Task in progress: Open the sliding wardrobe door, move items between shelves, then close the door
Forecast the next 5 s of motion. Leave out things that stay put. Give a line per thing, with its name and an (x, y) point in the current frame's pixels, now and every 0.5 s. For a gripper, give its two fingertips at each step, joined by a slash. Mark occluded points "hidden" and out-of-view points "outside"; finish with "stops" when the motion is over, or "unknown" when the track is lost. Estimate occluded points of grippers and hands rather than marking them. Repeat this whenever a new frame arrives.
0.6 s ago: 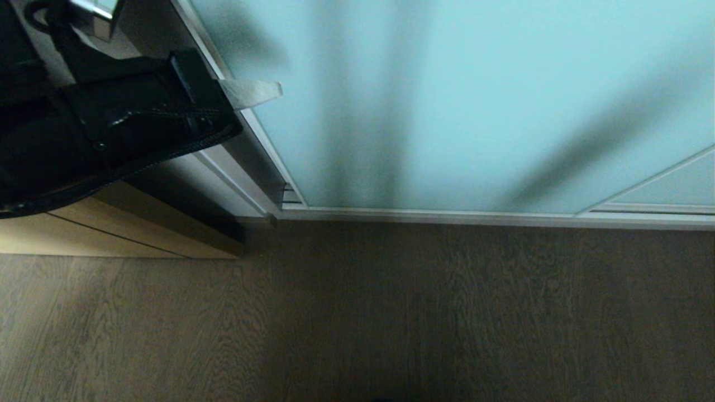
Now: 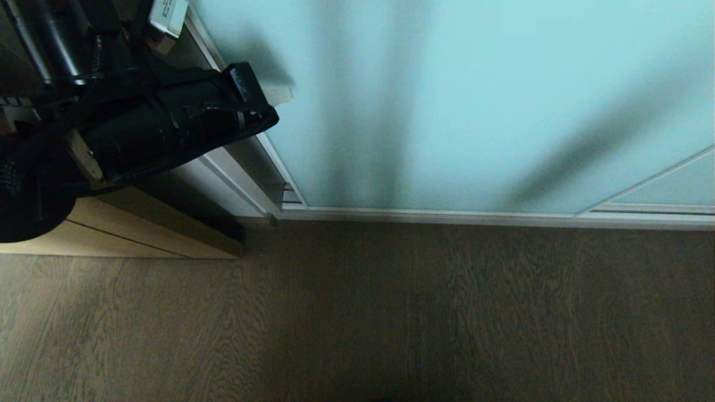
frosted glass sliding wardrobe door: (460, 96) (457, 96) (453, 95) (449, 95) stops
robot's left gripper: (282, 88)/(282, 87) (269, 83)/(269, 82) (254, 83)/(255, 82) (233, 74)/(234, 74) (221, 54)/(222, 54) (176, 20)/(177, 19) (50, 58)/(51, 58) outside outside outside outside

